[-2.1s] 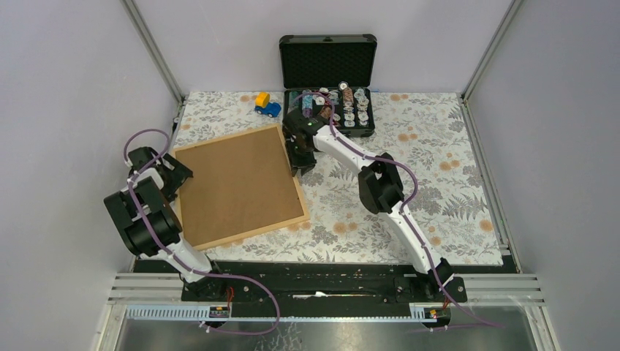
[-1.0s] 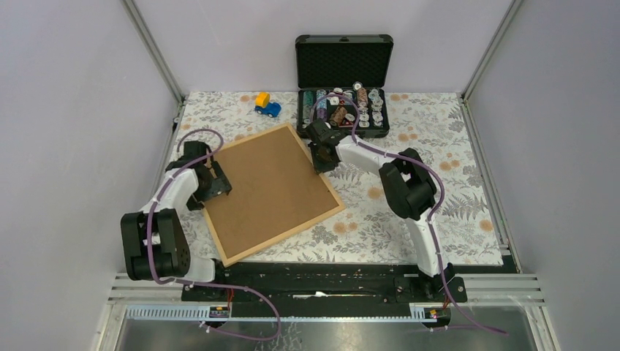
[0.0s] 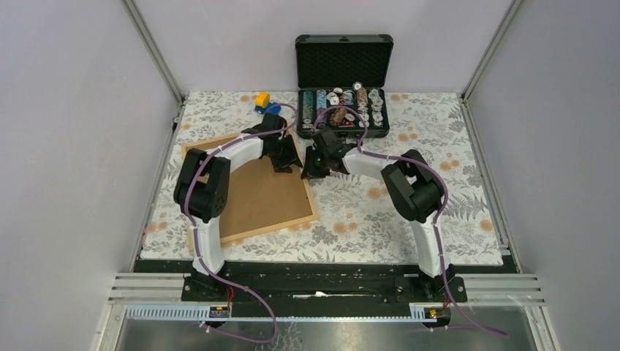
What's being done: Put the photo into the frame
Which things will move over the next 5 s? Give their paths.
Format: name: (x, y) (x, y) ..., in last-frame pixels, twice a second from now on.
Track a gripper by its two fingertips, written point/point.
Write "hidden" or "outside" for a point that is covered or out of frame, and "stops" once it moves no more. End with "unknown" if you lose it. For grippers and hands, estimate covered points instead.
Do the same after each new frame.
robot's left gripper: (293, 171)/(303, 166) (291, 168)/(298, 165) (292, 168)/(300, 164) (292, 168)/(300, 165) (292, 168)/(299, 165) (290, 168)/(297, 165) (289, 169)/(297, 166) (289, 169)/(297, 166) (287, 170)/(297, 167) (286, 171)/(296, 168) (280, 173)/(294, 168)

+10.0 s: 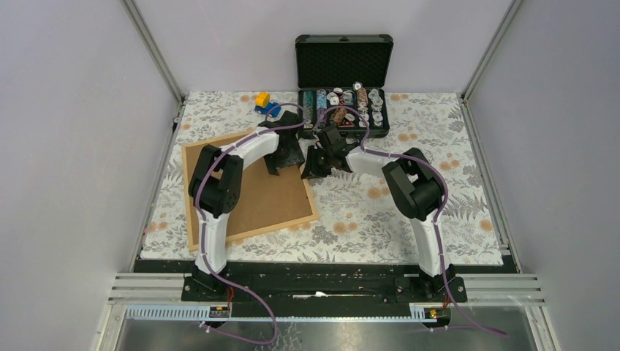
robot's left gripper: (278, 174)/(297, 167) (277, 174)/(296, 169) (263, 160)/(286, 155) (272, 156)/(292, 151) (272, 151)/(292, 146) (270, 146)/(288, 140) (270, 145)/(287, 140) (271, 142)/(288, 137) (270, 144)/(286, 139) stops

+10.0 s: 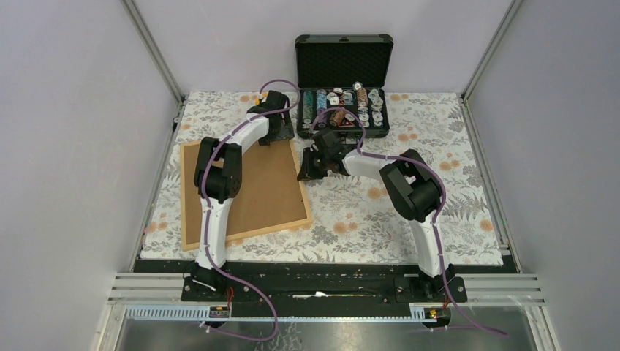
robot's left gripper: (270, 143)/(289, 139) (270, 143)/(289, 139) (270, 143)/(289, 139) (270, 143)/(287, 139) (269, 144)/(287, 140) (268, 144)/(285, 137) (269, 144)/(287, 138) (269, 144)/(288, 139) (269, 144)/(288, 140) (268, 144)/(288, 142) (255, 159)/(278, 152)

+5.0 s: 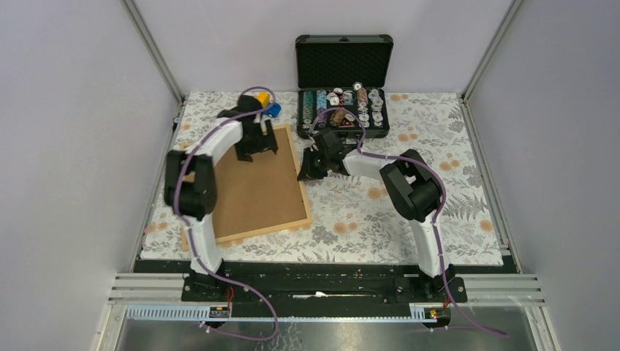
robot's left gripper: (253, 159)/(275, 152) (227, 205)/(248, 186) (243, 226)/(262, 207) (219, 166)/(239, 150) (240, 192)/(260, 179) (237, 186)/(258, 175) (236, 185)/(257, 173) (235, 183)/(256, 172) (227, 200)/(249, 185) (232, 252)/(245, 225) (237, 258)/(248, 232)
robot's right gripper: (298, 179)/(301, 179) (298, 179)/(301, 180) (285, 198)/(298, 202) (300, 158)/(307, 159) (293, 154)/(300, 154) (287, 150)/(295, 151) (287, 151)/(295, 151) (286, 152)/(294, 151) (285, 156)/(296, 155) (289, 164)/(293, 164) (290, 162)/(293, 163)

